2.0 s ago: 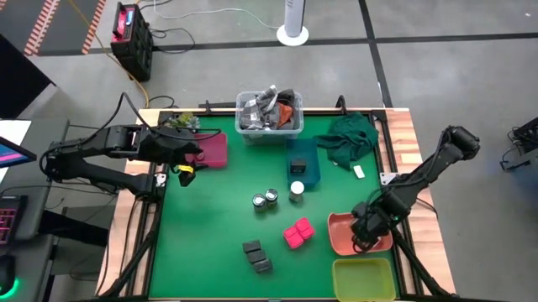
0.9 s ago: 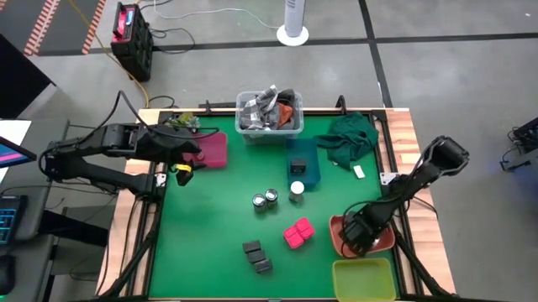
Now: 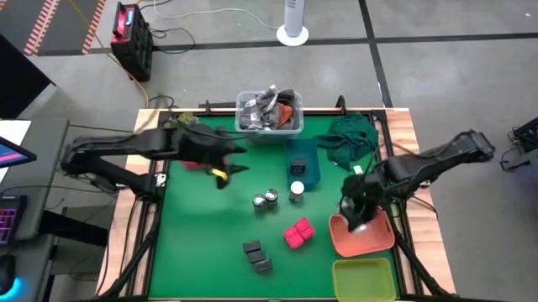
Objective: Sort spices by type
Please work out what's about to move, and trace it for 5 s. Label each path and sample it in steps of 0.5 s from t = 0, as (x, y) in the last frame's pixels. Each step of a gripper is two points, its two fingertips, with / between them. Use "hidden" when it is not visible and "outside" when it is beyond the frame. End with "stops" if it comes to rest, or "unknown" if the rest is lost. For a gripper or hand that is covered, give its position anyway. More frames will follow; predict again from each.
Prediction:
clear spice jar with white lid: (357, 226) (334, 206) (319, 182) (309, 176) (305, 172) (305, 170) (305, 168) (304, 169) (296, 173) (288, 177) (287, 174)
robot's left gripper: (249, 153)/(250, 169) (292, 156)/(292, 173) (297, 155)/(298, 172) (296, 147)/(298, 163) (300, 150)/(301, 165) (302, 149)/(304, 163) (302, 149)/(303, 161) (299, 146)/(301, 157) (290, 172)/(289, 184) (284, 177)/(283, 186) (282, 178)/(282, 187)
robot's right gripper: (348, 232)/(357, 229) (324, 204)/(331, 209) (311, 174)/(318, 185) (300, 166)/(305, 179) (299, 163)/(303, 177) (299, 156)/(302, 171) (299, 153)/(302, 171) (303, 155)/(310, 175) (319, 150)/(319, 163) (317, 165)/(318, 155) (303, 176)/(302, 160)

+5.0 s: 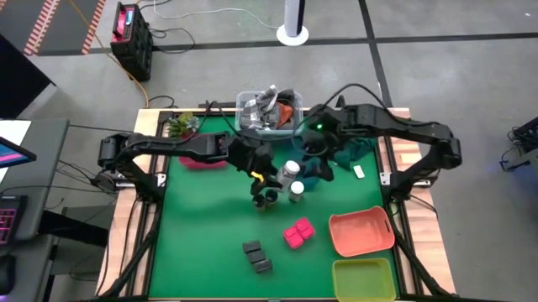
clear spice jar with white lid: (287, 174) (289, 172) (289, 173) (290, 173) (307, 177) (329, 181) hidden hidden hidden hidden (349, 226)
robot's left gripper: (282, 178)/(282, 187) (285, 174)/(285, 183) (285, 173)/(285, 183) (286, 166)/(287, 180) (276, 144)/(278, 159) (253, 129)/(257, 144) (233, 110)/(241, 125) (227, 108)/(236, 123) (223, 107)/(231, 123) (222, 107)/(230, 123) (221, 112)/(229, 127)
robot's right gripper: (303, 176)/(302, 160) (293, 179)/(291, 163) (289, 180)/(288, 167) (291, 179)/(290, 167) (306, 177)/(305, 164) (331, 190)/(333, 178) (349, 220)/(357, 210) (347, 229)/(358, 222) (344, 229)/(356, 222) (346, 229)/(359, 222) (325, 205)/(335, 196)

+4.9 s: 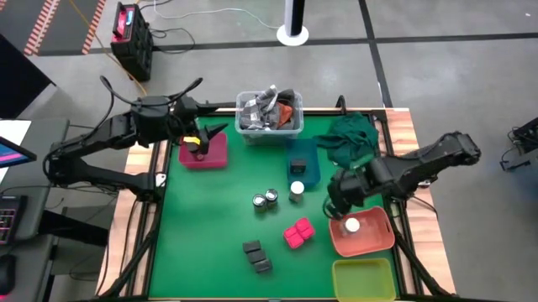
robot's left gripper: (220, 109)/(228, 124) (220, 119)/(228, 132) (218, 124)/(226, 136) (218, 124)/(226, 136) (218, 124)/(226, 136) (217, 126)/(225, 139) (217, 126)/(225, 139) (218, 124)/(226, 137) (218, 124)/(226, 138) (221, 120)/(228, 133) (222, 118)/(229, 133)
robot's right gripper: (336, 211)/(348, 203) (299, 193)/(305, 180) (295, 194)/(298, 181) (296, 198)/(298, 182) (294, 200)/(294, 181) (296, 201)/(296, 187) (301, 199)/(301, 186) (319, 191)/(323, 179) (346, 200)/(354, 190) (363, 216)/(371, 206) (364, 226)/(374, 218)

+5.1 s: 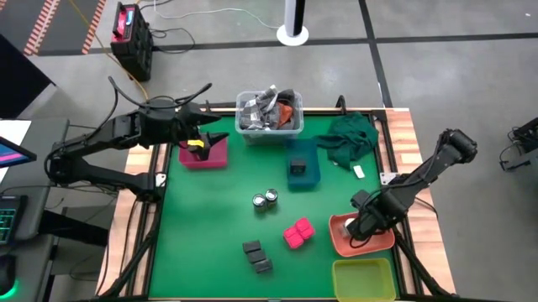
robot's left gripper: (222, 119)/(229, 133) (223, 119)/(229, 134) (224, 121)/(230, 136) (230, 134)/(234, 149) (240, 173)/(244, 188) (251, 187)/(258, 200) (256, 191)/(264, 205) (259, 193)/(266, 209) (258, 197)/(263, 212) (257, 200)/(260, 209) (238, 166)/(244, 176)
robot's right gripper: (363, 226)/(374, 219) (360, 227)/(373, 220) (369, 221)/(382, 213) (348, 204)/(360, 196) (323, 185)/(332, 177) (321, 182)/(329, 171) (319, 172)/(325, 159) (316, 169)/(321, 156) (315, 169)/(320, 155) stops

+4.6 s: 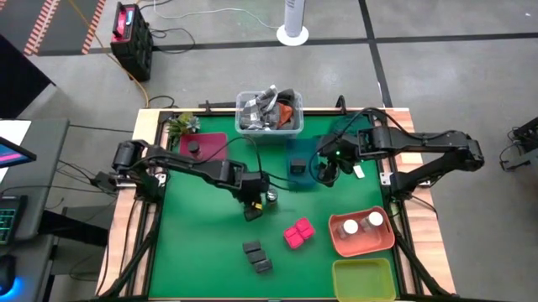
robot's left gripper: (254, 198)/(257, 208) (233, 159)/(238, 168) (204, 142)/(212, 148) (206, 144)/(214, 150) (206, 144)/(215, 151) (209, 130)/(219, 139) (235, 163)/(239, 176) (266, 182)/(270, 196) (273, 185)/(277, 203) (273, 187)/(276, 204) (271, 190)/(273, 201)
robot's right gripper: (313, 168)/(319, 156) (311, 165)/(319, 154) (310, 163)/(318, 152) (308, 158)/(317, 147) (308, 159)/(317, 149) (308, 158)/(317, 147) (309, 161)/(316, 150) (314, 163)/(321, 152) (328, 161)/(335, 150) stops

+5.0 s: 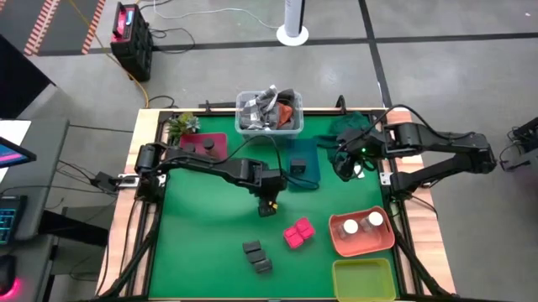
robot's left gripper: (271, 190)/(273, 201) (251, 163)/(255, 173) (212, 143)/(219, 151) (213, 142)/(220, 150) (214, 145)/(220, 153) (213, 139)/(222, 150) (229, 167)/(231, 183) (232, 214)/(231, 231) (245, 227)/(248, 243) (246, 230)/(249, 247) (248, 231)/(251, 249)
robot's right gripper: (329, 161)/(337, 150) (327, 158)/(336, 148) (319, 160)/(328, 150) (306, 165)/(315, 156) (304, 172)/(313, 162) (305, 177)/(312, 165) (309, 165)/(317, 155) (302, 170)/(312, 161) (310, 201)/(318, 190) (321, 212)/(329, 200) (319, 218)/(326, 205)

